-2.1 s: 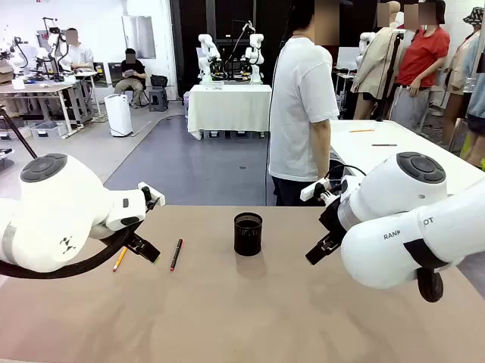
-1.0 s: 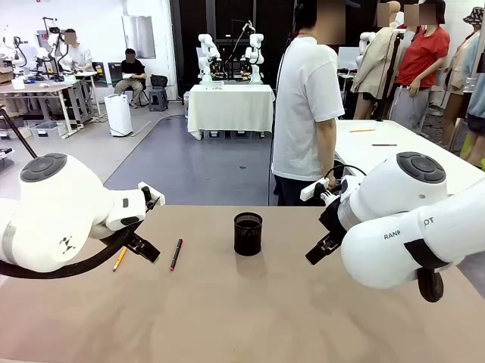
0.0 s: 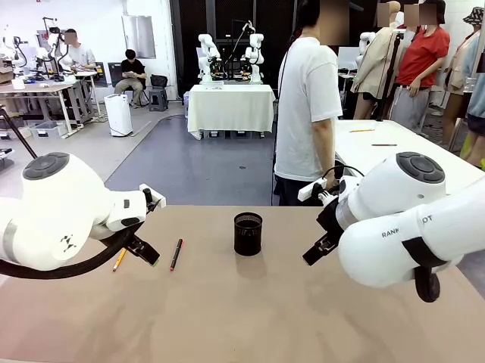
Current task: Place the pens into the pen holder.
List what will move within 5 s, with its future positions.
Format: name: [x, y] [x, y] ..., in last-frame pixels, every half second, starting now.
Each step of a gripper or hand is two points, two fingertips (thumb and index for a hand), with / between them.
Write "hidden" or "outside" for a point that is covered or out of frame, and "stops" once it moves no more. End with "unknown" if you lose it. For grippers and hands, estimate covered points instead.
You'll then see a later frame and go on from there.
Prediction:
robot's left gripper: [155, 263]/[131, 246] [160, 245]/[142, 229] [123, 202]/[111, 186] [113, 189]/[102, 174] [113, 189]/[101, 173] [113, 188]/[102, 173] [107, 173]/[98, 158] [104, 160]/[99, 145] [103, 166]/[99, 151] [103, 165]/[99, 150] [110, 169]/[104, 154]
robot's right gripper: [330, 244]/[306, 263] [327, 228]/[307, 244] [374, 202]/[364, 217] [418, 177]/[414, 190] [415, 180]/[410, 192] [417, 181]/[413, 193] [407, 148]/[406, 164] [403, 137]/[403, 154] stops

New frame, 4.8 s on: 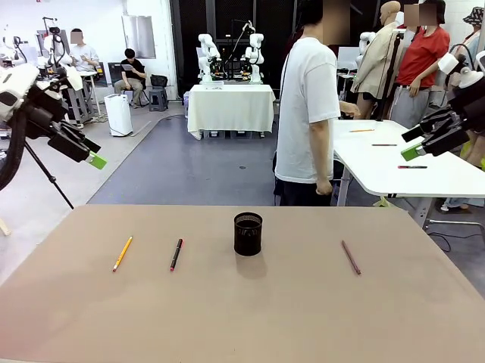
yellow pencil: [362, 131] [362, 131] [362, 131] [371, 113] [356, 123] [361, 128] [365, 132] [361, 130] [357, 128] [356, 127] [354, 124]
maroon pen: [384, 145] [384, 145] [384, 145] [384, 145] [384, 145] [384, 145] [384, 145] [374, 139] [362, 132] [358, 130] [353, 126]
hand on the left: [331, 191]/[326, 194] [325, 191]/[321, 195] [323, 191]/[318, 195] [343, 148]/[341, 154] [361, 117]/[364, 120] [366, 123]/[368, 127] [370, 128]/[372, 132] [370, 125]/[372, 130] [369, 122]/[371, 129] [368, 121]/[371, 127] [385, 137]/[389, 140]
hand on the right: [354, 116]/[359, 115] [359, 120]/[365, 122] [356, 129]/[361, 130] [366, 115]/[372, 113] [356, 119]/[360, 121] [370, 132]/[375, 134] [381, 143]/[386, 144] [374, 137]/[379, 140] [365, 130]/[369, 134] [362, 127]/[365, 132] [359, 122]/[361, 126]
robot's left gripper: [103, 165]/[99, 150] [130, 184]/[117, 169] [160, 195]/[143, 182] [152, 198]/[134, 185] [169, 227]/[141, 217] [189, 239]/[160, 232] [189, 236]/[159, 230] [194, 245]/[164, 240] [199, 249]/[171, 247] [193, 251]/[170, 250] [187, 250]/[178, 250]

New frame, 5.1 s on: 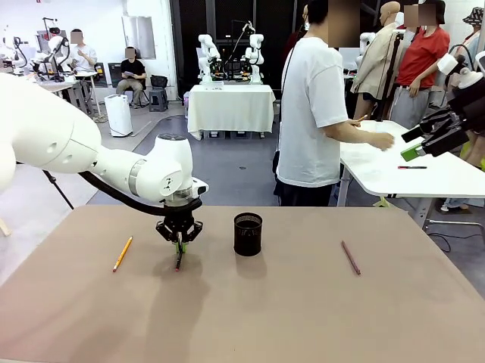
black pen with red cap: [180, 255] [181, 255] [199, 219] [218, 162] [219, 169] [240, 176] [253, 195] [252, 217] [248, 232] [248, 236] [248, 237]
yellow pencil: [353, 123] hidden [342, 116] [342, 116] [339, 115] [339, 114] [332, 116] [317, 121] [309, 130] [323, 146] [330, 152]
maroon pen: [352, 125] hidden [342, 116] [341, 116] [339, 116] [338, 116] [331, 117] [317, 122] [307, 129] [298, 142] [250, 180]
black pen with red cap: [412, 167] [411, 167] [361, 121] [341, 116] [338, 116] [339, 116] [332, 118] [318, 122] [309, 131] [323, 149] [329, 155]
hand on the left: [389, 141]/[394, 143] [410, 169]/[417, 166] [365, 116]/[369, 120] [343, 113]/[346, 117] [336, 116]/[339, 121] [341, 116]/[343, 120] [338, 116]/[340, 120] [323, 120]/[326, 124] [308, 126]/[311, 131] [295, 135]/[298, 140] [247, 164]/[245, 172]
hand on the right: [358, 121]/[361, 125] [343, 125]/[345, 129] [351, 110]/[349, 116] [348, 113]/[348, 116] [345, 111]/[343, 118] [346, 110]/[344, 117] [338, 111]/[338, 118] [324, 116]/[325, 122] [310, 124]/[309, 132] [320, 143]/[316, 150] [328, 149]/[322, 156]
robot's left gripper: [185, 250]/[179, 250] [185, 250]/[181, 250] [205, 215]/[202, 215] [224, 152]/[222, 152] [225, 161]/[222, 161] [249, 165]/[247, 165] [257, 187]/[255, 186] [255, 193]/[253, 192] [252, 188]/[243, 183] [227, 181]/[215, 175] [208, 176]/[196, 170]

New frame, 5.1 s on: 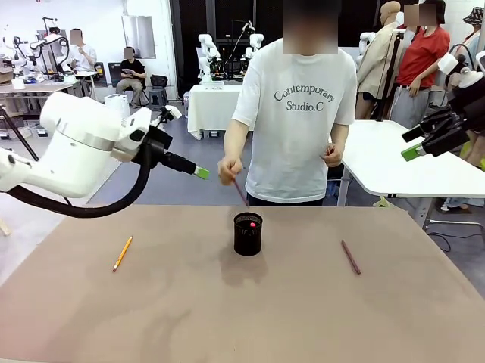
yellow pencil: [331, 152] [323, 151] [292, 149] [282, 154] [250, 187] [238, 208] [240, 219] stops
maroon pen: [239, 189] [242, 220] [243, 228] stops
black pen with red cap: [330, 155] [323, 154] [293, 152] [288, 156] [304, 162] [308, 161] [308, 162] [296, 169] [252, 175] [249, 227] [249, 228]
hand on the left: [236, 170]/[233, 179] [236, 197]/[228, 204] [267, 157]/[269, 163] [273, 148]/[276, 154] [239, 172]/[238, 180] [229, 192]/[227, 201] [250, 173]/[237, 185] [292, 159]/[292, 165] [248, 163]/[247, 171] [244, 194]/[238, 197] [263, 185]/[259, 192]
hand on the right: [329, 149]/[323, 157] [321, 148]/[318, 155] [289, 147]/[288, 155] [284, 151]/[280, 158] [302, 157]/[298, 167] [307, 158]/[303, 167] [307, 157]/[305, 166] [293, 161]/[290, 172] [305, 180]/[305, 188] [317, 197]/[324, 204] [309, 201]/[311, 206]
robot's left gripper: [206, 175]/[194, 170] [163, 165]/[151, 160] [124, 149]/[113, 141] [119, 150]/[113, 139] [118, 148]/[111, 137] [117, 151]/[110, 140] [107, 196]/[90, 185] [114, 208]/[87, 201] [115, 207]/[88, 199] [129, 227]/[101, 221] [132, 241]/[104, 235]

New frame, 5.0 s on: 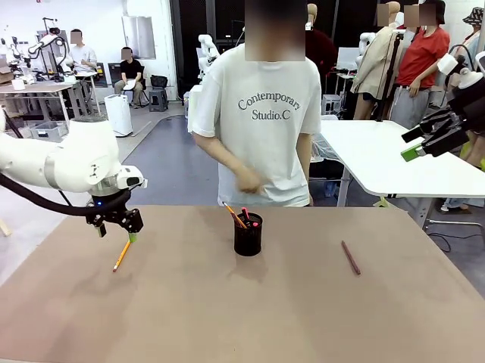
yellow pencil: [123, 254] [123, 254] [123, 254] [123, 254] [123, 254] [124, 254] [128, 252] [134, 240] [136, 201] [136, 183] [141, 181]
hand on the left: [263, 185]/[259, 192] [217, 197]/[214, 201] outside outside outside outside outside outside outside outside outside
robot's left gripper: [132, 241]/[104, 235] [134, 241]/[106, 235] [135, 243]/[107, 237] [139, 247]/[113, 242] [136, 247]/[119, 245] [131, 245]/[127, 245] [137, 247]/[135, 247] [148, 230]/[146, 230] [146, 185]/[146, 186] [143, 171]/[143, 171] [142, 173]/[142, 173]

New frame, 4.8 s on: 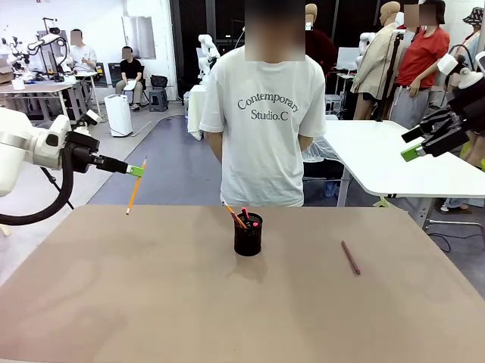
yellow pencil: [136, 185] [149, 174] [180, 140] [201, 126] [214, 126] [231, 149] [247, 171] [251, 181] [251, 183] [253, 192] [255, 206]
robot's left gripper: [142, 173]/[142, 173] [152, 163]/[152, 163] [186, 125]/[187, 123] [211, 116]/[211, 115] [215, 117]/[215, 116] [219, 124]/[220, 123] [248, 164]/[249, 163] [251, 173]/[252, 172] [251, 174]/[252, 173] [255, 182]/[255, 181] [255, 192]/[256, 189]

